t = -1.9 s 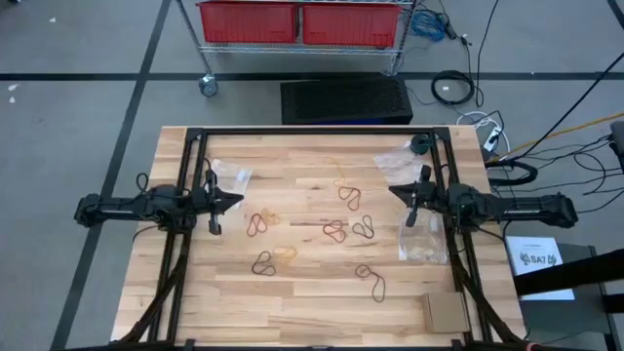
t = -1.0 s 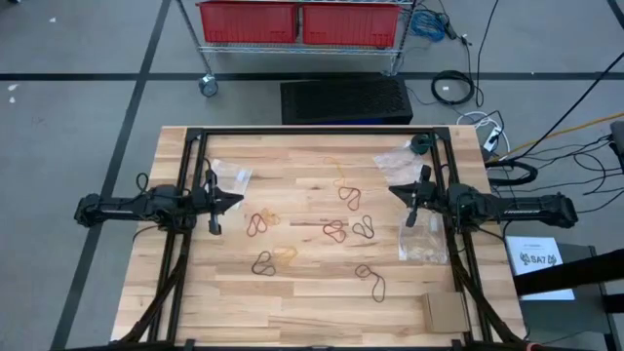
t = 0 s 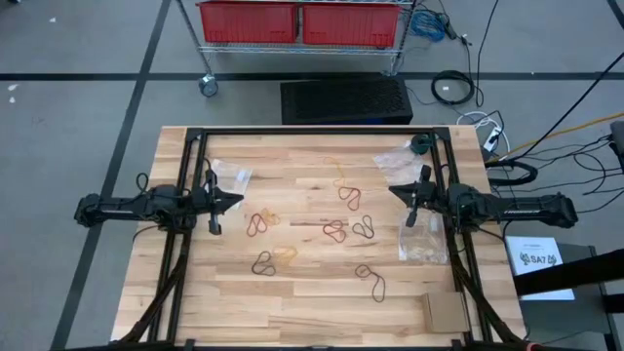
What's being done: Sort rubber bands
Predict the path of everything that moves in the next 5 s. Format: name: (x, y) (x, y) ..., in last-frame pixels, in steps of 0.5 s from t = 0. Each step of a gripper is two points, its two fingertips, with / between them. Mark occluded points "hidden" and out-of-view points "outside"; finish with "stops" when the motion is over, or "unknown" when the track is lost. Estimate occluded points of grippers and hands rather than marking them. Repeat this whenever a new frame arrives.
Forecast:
clear plastic zip bag: (399, 166) (399, 166) (399, 166) (399, 166) (399, 166) (399, 166) (398, 166) (371, 168) (372, 166) (367, 176) (360, 190)
robot's right gripper: (388, 188)/(388, 188) (391, 179)/(391, 179) (395, 184)/(395, 184) (388, 192)/(392, 186) (392, 188)/(395, 182) (398, 187)/(402, 182) (366, 183)/(370, 179) (374, 190)/(375, 183) (374, 188)/(374, 184) (371, 190)/(371, 190) (364, 197)/(364, 197)

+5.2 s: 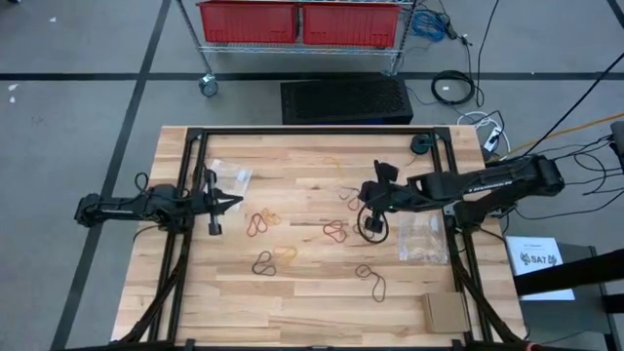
clear plastic zip bag: (357, 195) (334, 203) (310, 211) (293, 217) (288, 218) stops
robot's left gripper: (244, 200)/(244, 201) (244, 195)/(244, 197) (268, 194)/(268, 208) (284, 197)/(285, 210) (284, 206)/(284, 211) (285, 208)/(285, 208) (285, 208)/(285, 208) (286, 208)/(286, 208) (286, 208)/(286, 208) (288, 207)/(288, 213) (288, 203)/(288, 209)
robot's right gripper: (358, 196)/(358, 196) (339, 196)/(339, 196) (306, 200)/(306, 200) (295, 207)/(295, 207) (294, 209)/(294, 209) (297, 209)/(297, 205) (293, 209)/(294, 199) (290, 207)/(290, 201) (292, 205)/(292, 205) stops

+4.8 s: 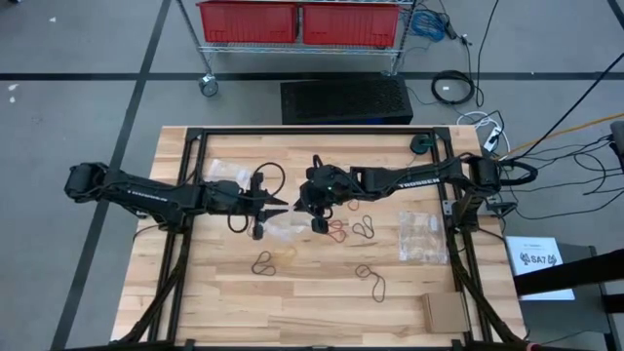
clear plastic zip bag: (288, 221) (289, 221) (291, 221) (291, 221) (294, 216) (295, 207) (296, 201) stops
robot's left gripper: (288, 204)/(288, 210) (292, 207)/(292, 213) (293, 205)/(293, 211) (292, 207)/(292, 208) (291, 203)/(291, 203) (286, 196)/(286, 196) stops
robot's right gripper: (294, 209)/(294, 208) (294, 208)/(294, 208) (296, 209)/(296, 209) (295, 212)/(295, 211) (298, 210)/(298, 210) (305, 213)/(305, 212) (311, 215)/(311, 214) (317, 228)/(317, 225) (322, 210)/(323, 203) (308, 204)/(308, 204) (302, 201)/(302, 201)

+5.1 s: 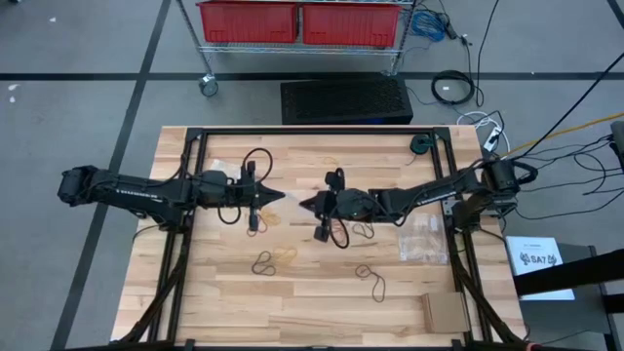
robot's left gripper: (285, 195)/(285, 195) (285, 195)/(285, 195) (292, 199)/(292, 199) (293, 198)/(293, 198) (293, 199)/(293, 199) (293, 196)/(293, 196) (293, 198)/(293, 198) (293, 198)/(293, 198) (293, 198)/(293, 198) (294, 199)/(294, 199) (300, 200)/(300, 200)
robot's right gripper: (300, 203)/(300, 203) (294, 205)/(294, 205) (292, 204)/(292, 204) (295, 192)/(296, 190) (289, 201)/(290, 195) (284, 200)/(284, 200) (285, 203)/(285, 202) (283, 218)/(285, 207) (280, 205)/(282, 196) stops

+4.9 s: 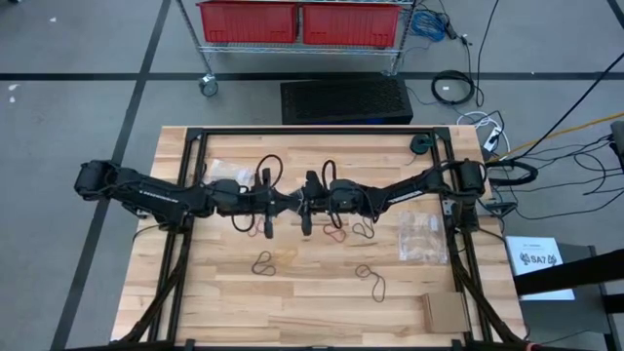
robot's right gripper: (279, 201)/(280, 199) (283, 219)/(284, 210) (289, 221)/(290, 209) (303, 213)/(304, 200) (332, 219)/(334, 206) (373, 263)/(373, 250) (391, 289)/(391, 288) (383, 296)/(383, 296) (359, 278)/(359, 277) (364, 270)/(363, 263) (355, 261)/(354, 261)

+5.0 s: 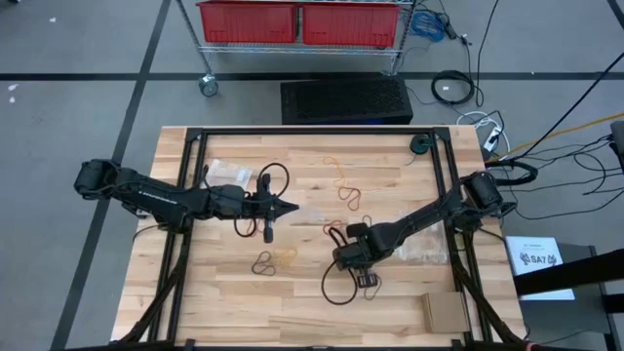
black rubber band: (369, 280) (369, 280) (369, 280) hidden hidden hidden hidden (327, 249) (322, 237) (317, 224) (314, 217)
robot's right gripper: (355, 261)/(354, 261) (359, 272)/(359, 272) (367, 285)/(366, 284) (382, 286)/(377, 277) (382, 294)/(376, 286) (377, 289)/(376, 288) (358, 273)/(358, 273) (327, 222)/(327, 222) (319, 214)/(319, 214) (310, 214)/(310, 214) (312, 211)/(312, 211)

